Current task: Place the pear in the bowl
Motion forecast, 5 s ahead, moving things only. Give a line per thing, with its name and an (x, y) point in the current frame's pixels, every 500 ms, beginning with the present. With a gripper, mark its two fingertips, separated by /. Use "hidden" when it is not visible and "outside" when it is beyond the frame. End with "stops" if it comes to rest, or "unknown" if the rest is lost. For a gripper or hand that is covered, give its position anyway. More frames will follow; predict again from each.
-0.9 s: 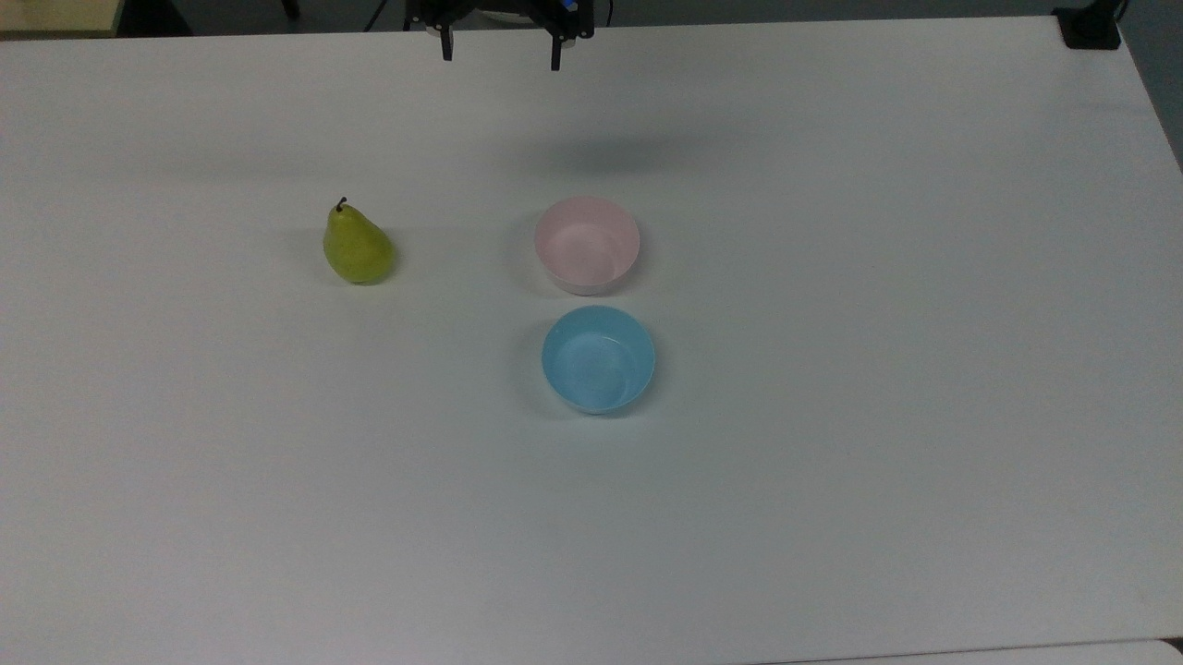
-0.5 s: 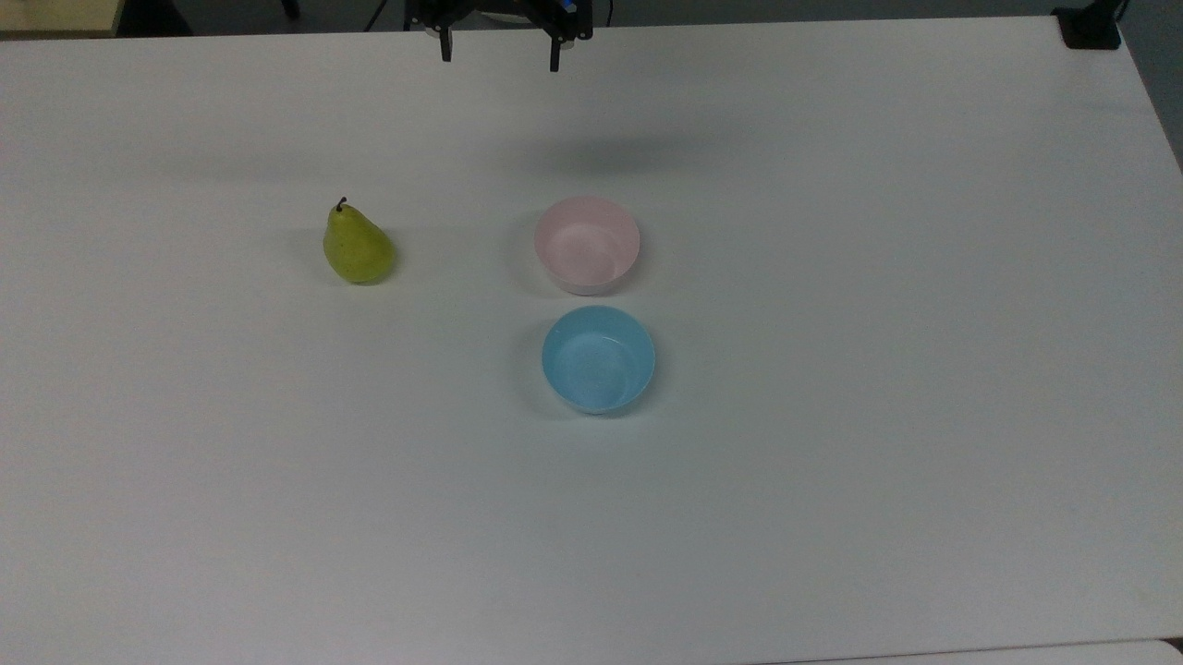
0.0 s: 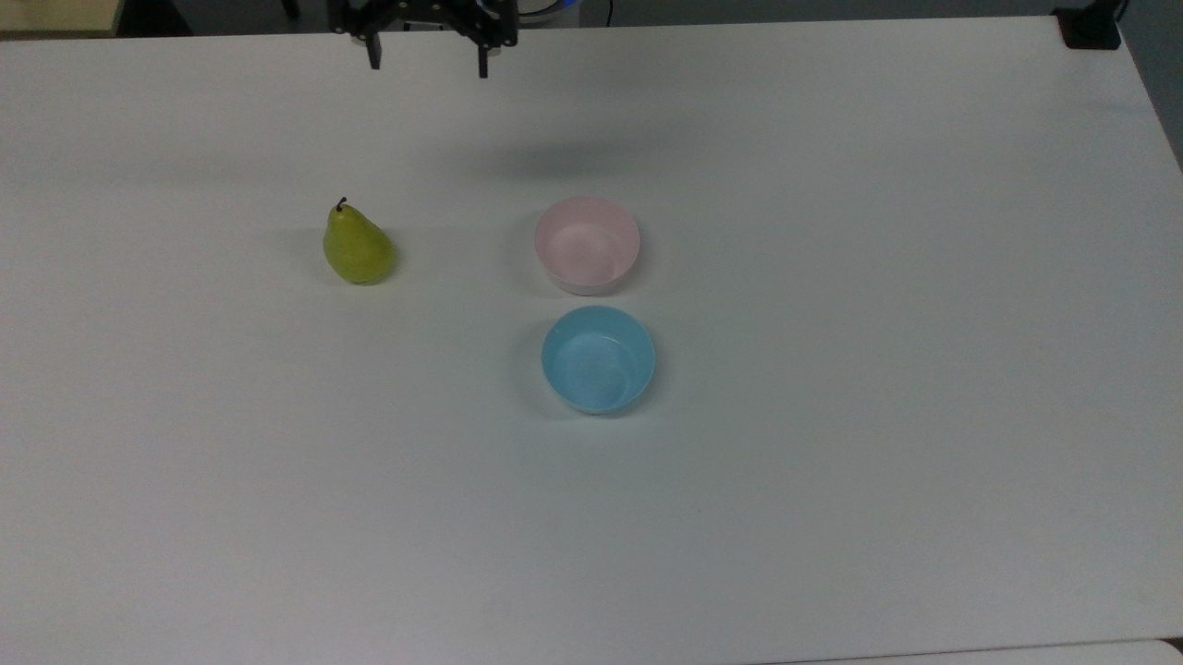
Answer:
green pear: (359, 246) (359, 246) (359, 246) (357, 246) (357, 238) (422, 216) (513, 209) (577, 226) (594, 244) stops
gripper: (384, 62)/(486, 73) (281, 132)/(379, 139) (291, 207)/(378, 210) (312, 238)/(388, 240) (320, 240)/(378, 240) (383, 209)/(443, 206) (495, 208)/(555, 207) (564, 221)/(620, 221) (572, 244)/(628, 245) (557, 227)/(640, 229) (474, 130)/(570, 138)

